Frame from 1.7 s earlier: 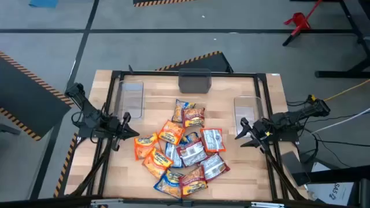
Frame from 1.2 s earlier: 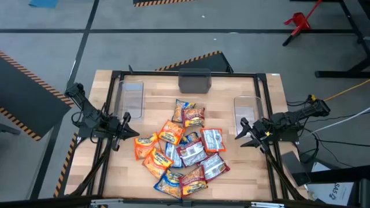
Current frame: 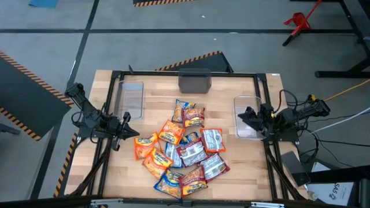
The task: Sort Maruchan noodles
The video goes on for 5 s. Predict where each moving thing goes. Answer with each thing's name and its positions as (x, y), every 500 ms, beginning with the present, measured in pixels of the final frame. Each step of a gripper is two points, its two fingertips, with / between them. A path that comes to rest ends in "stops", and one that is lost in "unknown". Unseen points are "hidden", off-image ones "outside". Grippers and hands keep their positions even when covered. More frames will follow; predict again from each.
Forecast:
dark red noodle packet: (193, 117) (193, 117) (193, 117) (193, 117) (193, 117) (193, 117) (193, 117) (194, 118) (194, 118) (195, 117) (212, 117)
robot's left gripper: (140, 133)/(140, 133) (134, 117)/(134, 117) (130, 109)/(130, 109) (117, 101)/(116, 101) (100, 99)/(96, 107) (117, 95)/(114, 111) (117, 91)/(114, 106) (118, 91)/(114, 107) (118, 91)/(115, 105) (119, 90)/(116, 105) (120, 86)/(119, 100)
robot's right gripper: (242, 118)/(238, 114) (251, 97)/(248, 95) (241, 89)/(243, 84) (226, 90)/(231, 84) (204, 100)/(213, 88) (195, 120)/(199, 106) (190, 127)/(193, 114) (192, 125)/(195, 113) (198, 121)/(200, 115) (196, 115)/(196, 115) (216, 101)/(217, 100)

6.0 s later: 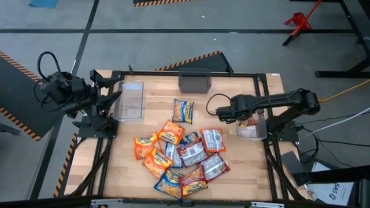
orange noodle packet: (213, 140) (213, 140) (213, 140) (213, 140) (213, 140) (212, 139) (212, 138) (207, 132) (192, 102) (190, 80) (200, 75)
robot's right gripper: (244, 115)/(245, 115) (250, 116)/(256, 115) (219, 113)/(228, 107) (211, 144)/(215, 134) (211, 154)/(215, 139) (210, 147)/(213, 135) (213, 141)/(213, 138) (209, 132)/(209, 132) (188, 104)/(188, 103) (193, 74)/(193, 74) (203, 76)/(203, 76)

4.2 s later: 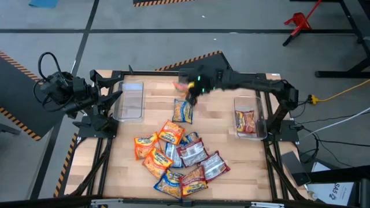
orange noodle packet: (184, 88) (194, 74) (205, 76) (201, 78) (200, 84) stops
robot's right gripper: (186, 88)/(186, 88) (196, 75)/(197, 75) (205, 76)/(206, 76) (205, 78)/(208, 78) (202, 67)/(208, 67) (200, 84)/(202, 77) (202, 87)/(204, 81) (203, 81)/(203, 80) (201, 83)/(202, 80) (200, 89)/(203, 80) (202, 86)/(202, 85)

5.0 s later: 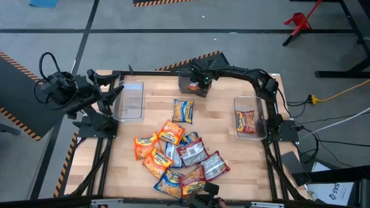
orange noodle packet: (199, 86) (196, 83) (194, 81) (193, 80) (193, 80) (193, 81) (190, 81) (188, 82) stops
robot's right gripper: (202, 86)/(202, 85) (198, 80)/(198, 80) (193, 77)/(193, 77) (190, 75)/(190, 75) (193, 76)/(194, 76) (201, 77)/(206, 77) (188, 74)/(193, 72) (184, 85)/(190, 80) (188, 83)/(189, 83) (188, 71)/(188, 70) (183, 84)/(192, 79)

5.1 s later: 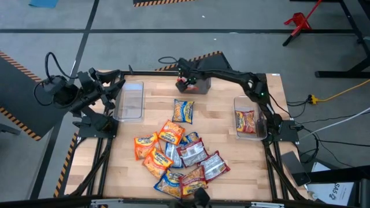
orange noodle packet: (187, 83) (185, 80) (183, 77) (180, 71) (182, 54) (180, 55) (177, 56) (175, 57) (171, 59) (170, 57) (172, 60)
robot's left gripper: (121, 71)/(126, 79) (121, 71)/(126, 79) (120, 70)/(126, 78) (122, 71)/(126, 79) (140, 73)/(142, 82) (161, 63)/(162, 72) (171, 60)/(168, 68) (173, 59)/(168, 67) (173, 60)/(168, 68) (172, 61)/(169, 67) (175, 58)/(175, 60)
robot's right gripper: (183, 85)/(193, 79) (187, 87)/(190, 84) (185, 83)/(185, 83) (181, 73)/(181, 73) (184, 55)/(184, 55) (184, 56)/(184, 56) (183, 57)/(183, 57) (181, 58)/(181, 58) (177, 60)/(177, 60) (176, 57)/(177, 57) (194, 46)/(194, 44)

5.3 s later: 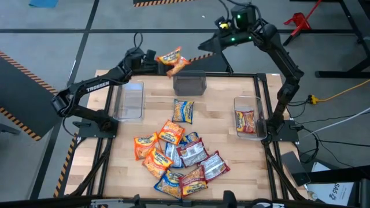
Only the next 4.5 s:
orange noodle packet: (173, 62) (177, 68) (171, 76) (166, 72) (162, 67) (158, 61) (153, 54) (154, 54) stops
robot's left gripper: (173, 67)/(175, 67) (173, 72)/(175, 70) (168, 77)/(170, 76) (160, 64)/(163, 64) (159, 69)/(162, 70) (154, 60)/(155, 61) (152, 56)/(153, 57) (156, 57)/(156, 58) stops
robot's right gripper: (198, 48)/(200, 46) (202, 53)/(205, 50) (200, 55)/(204, 53) (186, 54)/(189, 52) (178, 60)/(179, 59) (175, 57)/(174, 55) (169, 53)/(168, 50) (167, 56)/(163, 52) (170, 49)/(167, 46) (169, 53)/(162, 49)

